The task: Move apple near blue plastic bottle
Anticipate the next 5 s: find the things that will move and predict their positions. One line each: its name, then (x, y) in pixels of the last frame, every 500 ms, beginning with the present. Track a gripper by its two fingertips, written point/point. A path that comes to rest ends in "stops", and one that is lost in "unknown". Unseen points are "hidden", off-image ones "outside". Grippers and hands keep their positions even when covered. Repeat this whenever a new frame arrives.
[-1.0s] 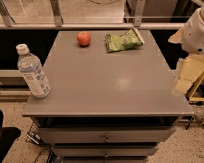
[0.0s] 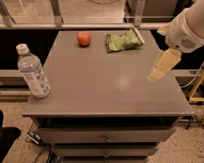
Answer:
robot gripper: (151, 80)/(158, 32) (128, 68)/(144, 27) (116, 56)/(138, 17) (110, 47)/(136, 11) (107, 46)/(134, 11) (98, 40)/(122, 15) (90, 38)/(112, 18) (85, 37)/(105, 21) (78, 37)/(98, 22) (72, 41)/(90, 28) (69, 44)/(85, 32)

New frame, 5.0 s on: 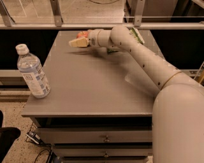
red apple: (84, 39) (81, 39) (79, 39) (78, 40) (81, 42) (84, 43) (83, 55) (78, 72) (70, 81) (65, 83) (64, 83)
robot gripper: (69, 44)/(85, 32) (70, 44)/(83, 34) (70, 44)/(80, 35) (71, 44)/(80, 36) (75, 46)/(84, 38) (78, 49)/(88, 39) (76, 61)/(86, 49) (71, 80)/(82, 64) (63, 90)/(73, 72) (58, 92)/(67, 74) (57, 93)/(66, 74)

